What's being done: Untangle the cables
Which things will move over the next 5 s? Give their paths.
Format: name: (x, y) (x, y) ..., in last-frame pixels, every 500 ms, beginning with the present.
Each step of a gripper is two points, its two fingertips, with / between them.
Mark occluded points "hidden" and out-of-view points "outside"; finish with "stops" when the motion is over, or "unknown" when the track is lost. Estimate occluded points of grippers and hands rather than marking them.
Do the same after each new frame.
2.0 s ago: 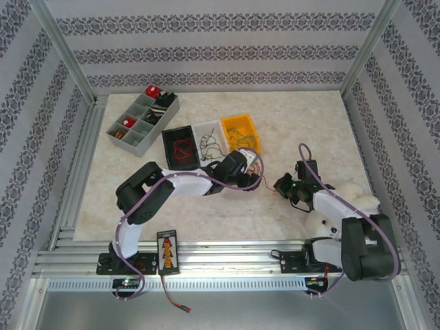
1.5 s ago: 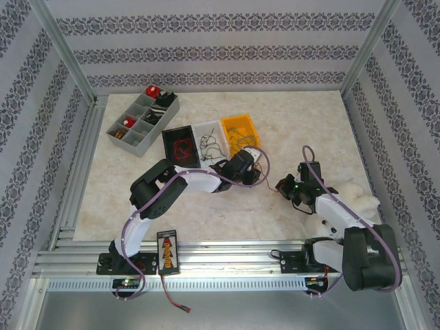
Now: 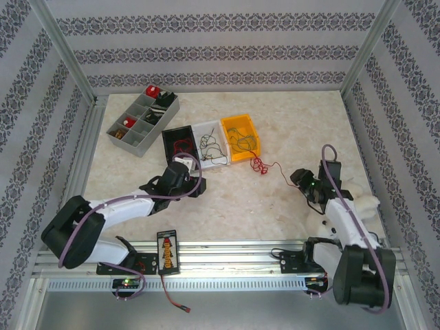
long red cable: (265, 167) (263, 171) (262, 174) (258, 174) (252, 173) (245, 171) (235, 168) (230, 164) (224, 159) (219, 162) (175, 148)
short red cable: (257, 164) (256, 163) (255, 162) (250, 161) (242, 159) (235, 156) (229, 150) (229, 148) (235, 148) (269, 162) (290, 172)
robot's left gripper: (195, 181)/(204, 182) (186, 179)/(199, 175) (187, 180)/(202, 177) (187, 180)/(202, 177) (188, 180)/(202, 178) (197, 181)/(211, 182) (214, 174)/(227, 177) (227, 164)/(235, 167) (224, 162)/(224, 162) (185, 161)/(186, 161) (150, 160)/(150, 160)
robot's right gripper: (294, 177)/(302, 186) (275, 168)/(290, 172) (262, 175)/(276, 176) (251, 169)/(263, 168) (252, 170)/(252, 170) (237, 163)/(237, 163) (231, 160)/(231, 161) (230, 161)/(230, 161) (234, 161)/(234, 161) (277, 167)/(278, 167) (293, 178)/(293, 179)

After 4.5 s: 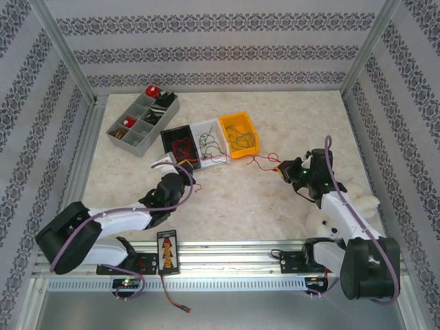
long red cable: (219, 162) (175, 148) (187, 149) (139, 152) (139, 160) (184, 166) (200, 173) (208, 178) (205, 178) (200, 173) (199, 168)
short red cable: (269, 162) (290, 172) (277, 171) (215, 153) (182, 138) (181, 146) stops
robot's left gripper: (186, 161)/(186, 161) (150, 160)/(151, 160) (161, 156)/(161, 156) (121, 172)/(121, 171) (124, 176)/(124, 176) (161, 171)/(161, 171) (187, 172)/(187, 172) (188, 171)/(188, 171) (189, 156)/(189, 156) (186, 147)/(187, 147) (187, 147)/(187, 147)
robot's right gripper: (277, 167)/(277, 167) (293, 178)/(293, 178) (282, 176)/(282, 176) (225, 160)/(225, 160) (187, 136)/(196, 139) (208, 144)/(217, 143) (213, 161)/(222, 156) (216, 174)/(219, 173) (203, 183)/(203, 183) (193, 181)/(199, 179) (195, 175)/(203, 170)

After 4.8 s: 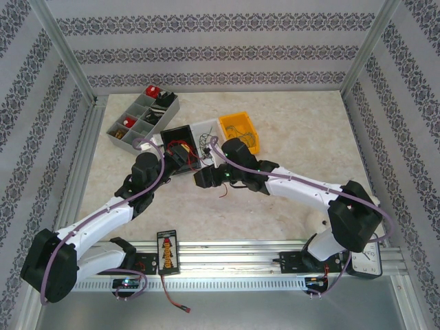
long red cable: (199, 170) (199, 165) (203, 164) (207, 164) (211, 163) (209, 156) (207, 149) (200, 143) (186, 139) (173, 136) (172, 138)
robot's left gripper: (187, 147)/(187, 147) (187, 148)/(187, 148) (194, 146)/(194, 146) (190, 147)/(190, 147) (196, 152)/(196, 152) (209, 159)/(209, 159) (163, 174)/(170, 168) (130, 190)/(137, 181) (130, 191)/(138, 181) (129, 190)/(137, 180) (125, 191)/(133, 181)
robot's right gripper: (193, 178)/(201, 175) (198, 174)/(208, 169) (193, 175)/(203, 168) (204, 167)/(204, 166) (208, 157)/(208, 157) (212, 154)/(213, 154) (210, 139)/(211, 139) (188, 132)/(189, 132) (176, 127)/(183, 129) (182, 123)/(191, 125) (162, 127)/(170, 128)

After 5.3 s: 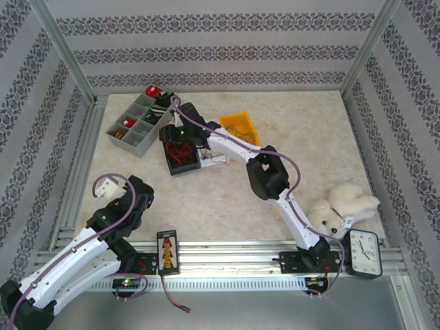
long red cable: (172, 140) (170, 138) (169, 135) (171, 133) (176, 135) (179, 141) (179, 144) (180, 145) (179, 145) (176, 142) (176, 142)
robot's right gripper: (161, 136)/(168, 136) (163, 137)/(167, 137) (164, 137)/(165, 137) (166, 131)/(166, 131) (176, 141)/(176, 141) (180, 144)/(180, 144) (182, 152)/(182, 152) (186, 156)/(186, 156) (182, 153)/(182, 153) (179, 149)/(179, 149) (175, 148)/(179, 148)

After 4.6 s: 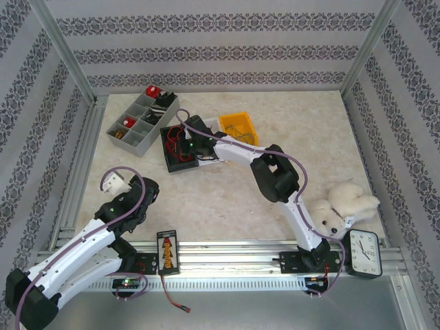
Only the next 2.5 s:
robot's left gripper: (126, 188)/(135, 179) (127, 185)/(136, 175) (125, 183)/(135, 173) (100, 179)/(125, 165) (111, 171)/(135, 166) (123, 158)/(147, 156)
robot's right gripper: (178, 149)/(179, 149) (174, 147)/(180, 147) (185, 137)/(196, 137) (278, 143)/(303, 148) (287, 154)/(312, 155) (288, 150)/(311, 152)

